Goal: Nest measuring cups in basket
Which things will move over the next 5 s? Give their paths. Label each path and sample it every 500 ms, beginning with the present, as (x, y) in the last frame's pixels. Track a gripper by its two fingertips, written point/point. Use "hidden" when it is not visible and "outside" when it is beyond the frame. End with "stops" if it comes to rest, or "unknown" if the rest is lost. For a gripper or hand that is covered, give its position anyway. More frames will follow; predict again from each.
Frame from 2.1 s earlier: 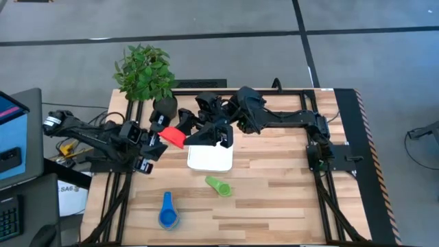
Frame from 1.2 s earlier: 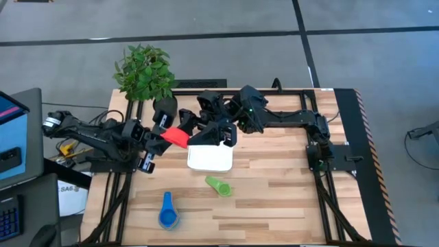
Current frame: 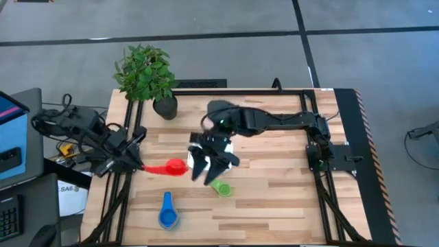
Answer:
red measuring cup: (169, 168) (160, 200) (163, 208) (165, 215) stops
green measuring cup: (219, 187) (219, 187) (219, 187) (219, 187) (219, 187) (219, 187) (219, 187) (219, 187) (219, 187) (219, 187) (195, 191)
robot's left gripper: (146, 167)/(146, 167) (143, 192)/(143, 192) (152, 208)/(152, 208) (162, 206)/(162, 206) (162, 203)/(162, 203) (156, 202)/(156, 202) (159, 195)/(159, 195) (160, 189)/(157, 194) (167, 180)/(164, 185) (175, 151)/(175, 157) (171, 147)/(172, 153)
robot's right gripper: (205, 183)/(193, 179) (221, 189)/(216, 181) (236, 200)/(229, 190) (245, 212)/(237, 200) (243, 218)/(236, 204) (236, 202)/(235, 186) (234, 207)/(236, 194) (231, 202)/(234, 190) (228, 195)/(236, 187) (225, 189)/(234, 185) (225, 191)/(230, 189)

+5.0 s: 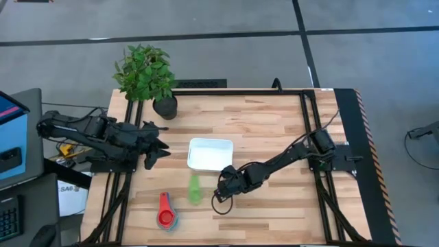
green measuring cup: (195, 191) (176, 192) (176, 192) (176, 192) (175, 191) (173, 186) (177, 181) (185, 170) (192, 159) (194, 157) (197, 154)
robot's left gripper: (171, 147)/(172, 153) (166, 146)/(168, 151) (176, 167)/(178, 172) (180, 183)/(183, 191) (179, 182)/(184, 191) (182, 175)/(186, 179) (182, 172)/(186, 177) (191, 155)/(196, 158) (193, 143)/(198, 145) (195, 140)/(200, 141) (195, 139)/(199, 140)
robot's right gripper: (225, 191)/(230, 189) (216, 198)/(219, 196) (213, 198)/(214, 198) (216, 204)/(217, 203) (218, 208)/(220, 207) (222, 210)/(223, 209) (224, 203)/(225, 202) (209, 193)/(212, 190) (198, 176)/(205, 169) (196, 170)/(204, 164) (197, 168)/(200, 166)

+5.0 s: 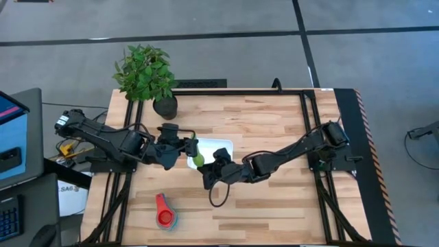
green measuring cup: (197, 154) (196, 158) (191, 165) (184, 169) (184, 169) (185, 171) (176, 184) (168, 202) (166, 211) stops
robot's left gripper: (195, 139)/(199, 140) (195, 140)/(200, 141) (186, 137)/(192, 141) (172, 145)/(175, 152) (179, 150)/(181, 154) (181, 152)/(181, 153) (173, 162)/(173, 162) (166, 193)/(166, 193) (166, 202)/(166, 202) stops
robot's right gripper: (197, 168)/(200, 166) (198, 168)/(198, 168) (194, 186)/(194, 186) (187, 186)/(187, 186) (188, 189)/(188, 189) (188, 192)/(188, 191) (191, 199)/(191, 196) (192, 202)/(193, 199) (193, 201)/(194, 198) (192, 198)/(193, 196) (192, 197)/(193, 196)

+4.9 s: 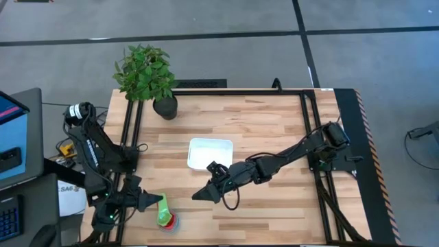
robot's left gripper: (163, 200)/(163, 200) (164, 201)/(164, 201) (163, 203)/(163, 203) (161, 201)/(161, 201) (154, 198)/(157, 201) (153, 193)/(155, 196) (156, 192)/(158, 195) (152, 195)/(155, 199) (150, 197)/(154, 200) (150, 202)/(159, 208) (153, 203)/(165, 207)
robot's right gripper: (192, 198)/(193, 197) (190, 192)/(191, 190) (189, 189)/(191, 188) (189, 188)/(191, 187) (189, 188)/(191, 187) (189, 188)/(191, 187) (189, 187)/(191, 186) (189, 186)/(191, 185) (189, 187)/(191, 186) (192, 196)/(194, 194) (194, 199)/(197, 196)

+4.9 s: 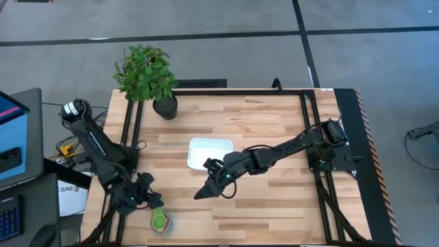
red measuring cup: (160, 218) (160, 218) (160, 219) (160, 220) (160, 220) (160, 220) (164, 216) (174, 208) (184, 199) (187, 198) (188, 197)
green measuring cup: (158, 216) (158, 217) (158, 217) (158, 218) (158, 218) (158, 218) (163, 213) (173, 205) (182, 196) (185, 195) (186, 195)
blue measuring cup: (161, 218) (161, 219) (161, 220) (161, 220) (161, 220) (161, 220) (166, 216) (176, 208) (185, 200) (189, 199) (189, 198)
grey and teal outer measuring cups: (163, 219) (162, 220) (162, 221) (162, 221) (162, 221) (162, 221) (167, 217) (176, 209) (186, 201) (190, 199) (190, 199)
robot's left gripper: (152, 202)/(164, 206) (154, 206)/(167, 208) (167, 193)/(180, 194) (150, 197)/(162, 204) (148, 214)/(160, 221) (150, 221)/(161, 229) (159, 217)/(171, 225) (168, 202)/(180, 211) (178, 193)/(186, 197) stops
robot's right gripper: (194, 199)/(196, 196) (195, 199)/(197, 196) (196, 198)/(198, 195) (200, 198)/(202, 194) (202, 197)/(204, 193) (202, 199)/(204, 195) (203, 200)/(205, 196) (203, 201)/(205, 197) (205, 205)/(207, 202) (206, 201)/(207, 199) (221, 189)/(222, 186)

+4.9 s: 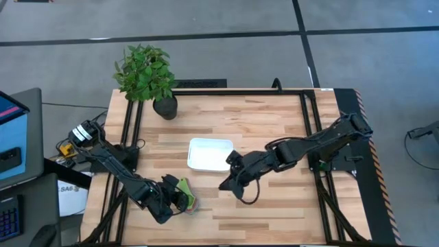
red measuring cup: (188, 197) (189, 196) (189, 196) (187, 186) (186, 176) (199, 148) (209, 147) (212, 152) (213, 156) stops
green measuring cup: (186, 195) (186, 194) (186, 194) (184, 184) (183, 173) (196, 146) (207, 145) (210, 150) (212, 155) stops
blue measuring cup: (189, 198) (189, 198) (189, 198) (188, 187) (187, 177) (201, 150) (211, 148) (213, 153) (214, 157) stops
grey and teal outer measuring cups: (190, 199) (190, 198) (190, 198) (189, 188) (188, 178) (203, 151) (211, 148) (214, 153) (215, 157) stops
robot's left gripper: (180, 192)/(184, 194) (181, 192)/(185, 194) (181, 191)/(185, 193) (179, 189)/(183, 191) (181, 178)/(184, 180) (196, 146)/(199, 148) (205, 145)/(209, 146) (210, 150)/(214, 150) (209, 156)/(214, 156) (207, 158)/(214, 158) (210, 148)/(218, 150)
robot's right gripper: (218, 190)/(220, 188) (223, 180)/(224, 178) (222, 177)/(223, 175) (221, 175)/(223, 173) (222, 175)/(224, 173) (240, 168)/(241, 165) (259, 159)/(261, 156) (271, 156)/(273, 153) (274, 153)/(276, 150) (274, 154)/(276, 151) (271, 157)/(273, 154)

